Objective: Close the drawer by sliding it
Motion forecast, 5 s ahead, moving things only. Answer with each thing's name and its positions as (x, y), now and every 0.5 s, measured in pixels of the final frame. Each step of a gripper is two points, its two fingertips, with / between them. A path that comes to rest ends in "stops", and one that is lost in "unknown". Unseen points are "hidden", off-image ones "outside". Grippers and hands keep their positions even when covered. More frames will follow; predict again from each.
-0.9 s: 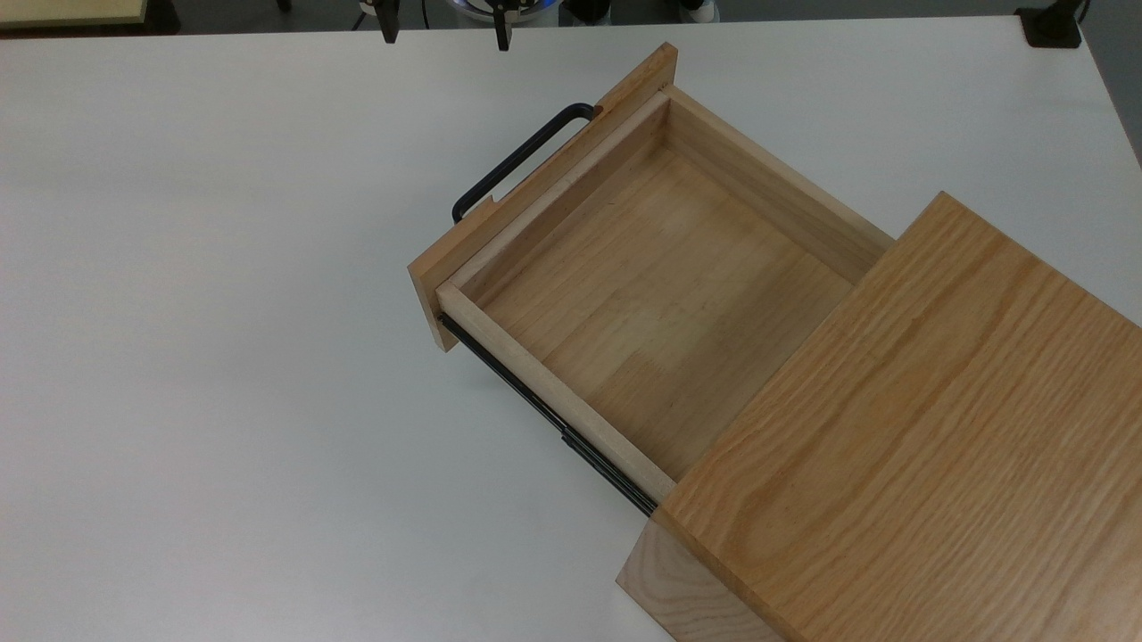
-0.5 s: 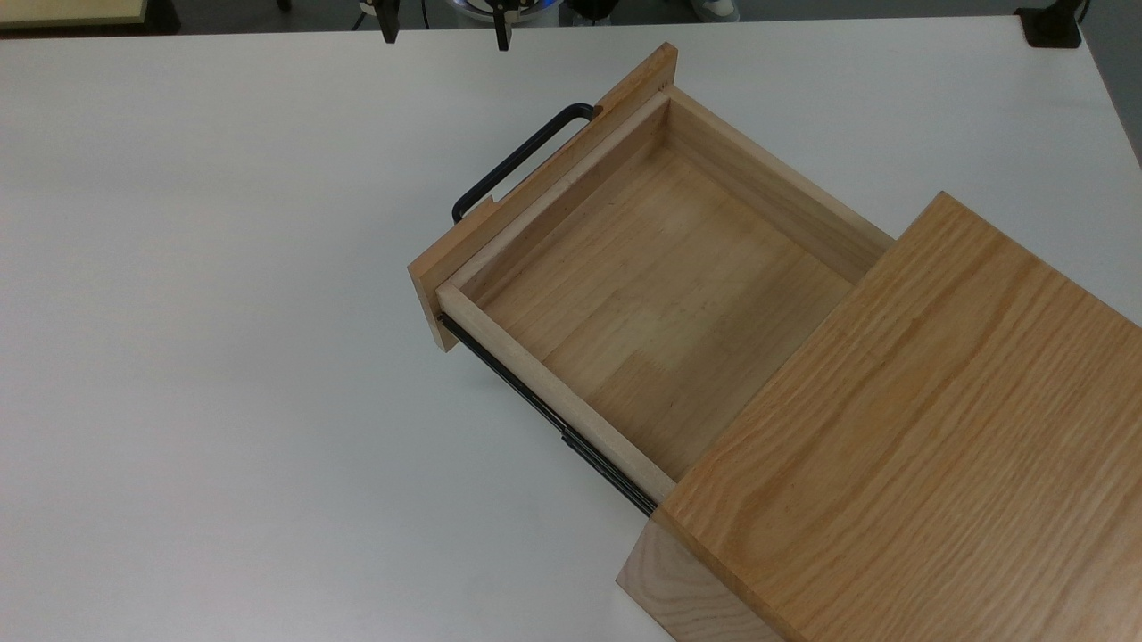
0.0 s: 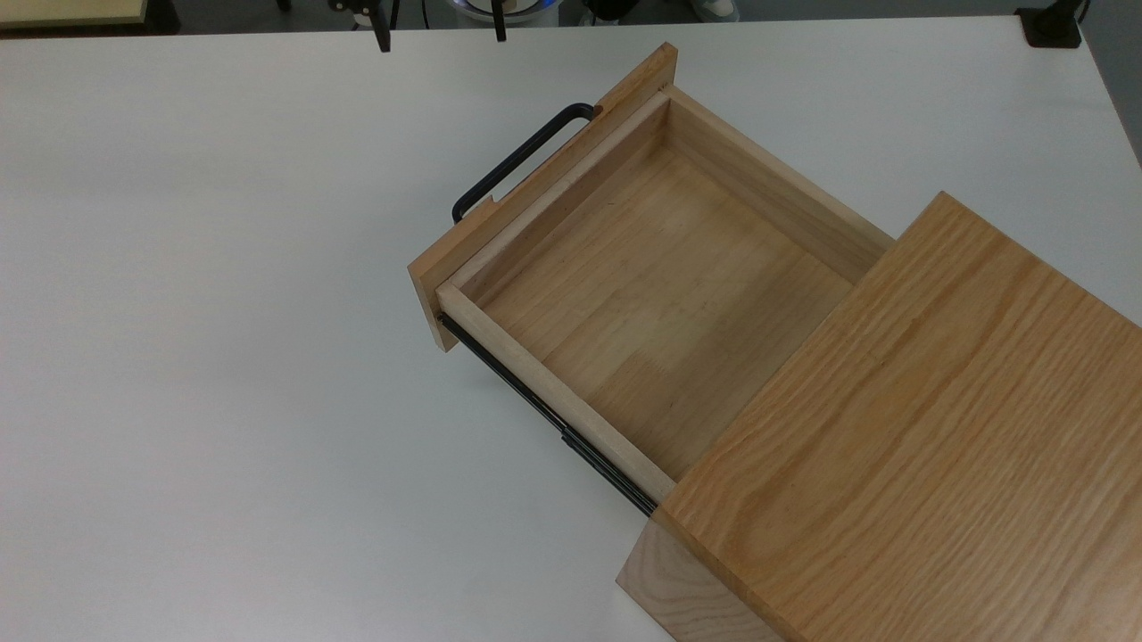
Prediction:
wooden drawer with black handle: (664, 285) (664, 285) (664, 285) (673, 292) (708, 320) (770, 367) (843, 423) (895, 463) (931, 491) stops
gripper: (392, 47)/(497, 39) (383, 71)/(467, 49) (472, 110)/(475, 110) (517, 149)/(518, 149) (547, 178)/(547, 178) (601, 232)/(602, 232) (656, 296)/(657, 296) (703, 332)/(703, 332) (733, 360)/(733, 360) (734, 364)/(734, 364) (695, 312)/(695, 313)

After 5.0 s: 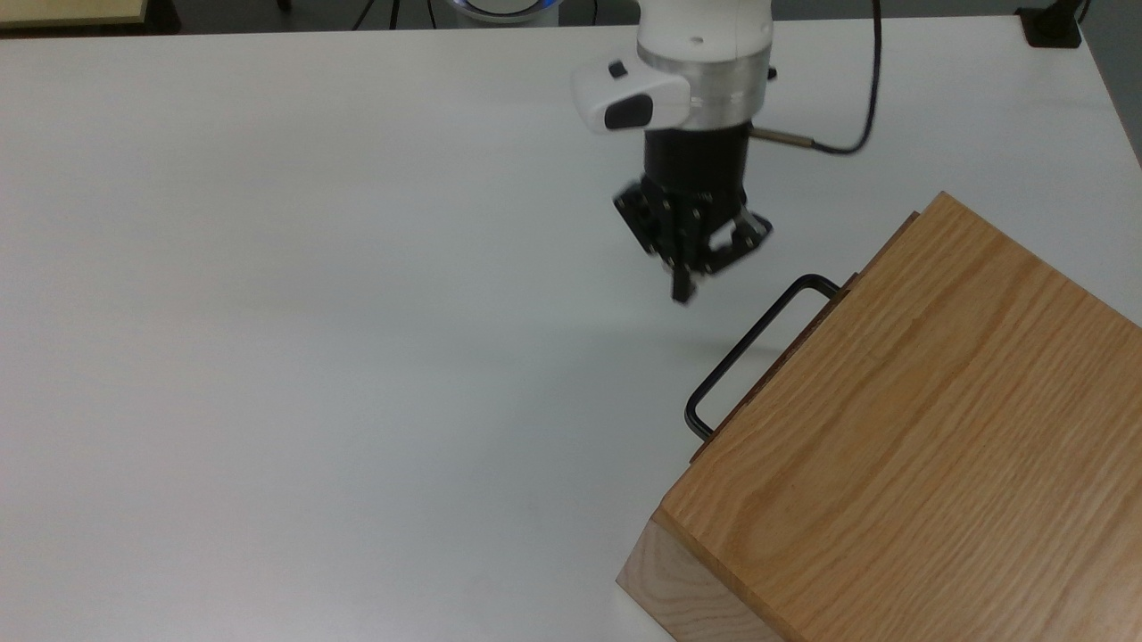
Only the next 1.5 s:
gripper: (692, 307)/(692, 307) (570, 121)/(570, 121) (451, 14)/(462, 16) (340, 8)/(433, 6)

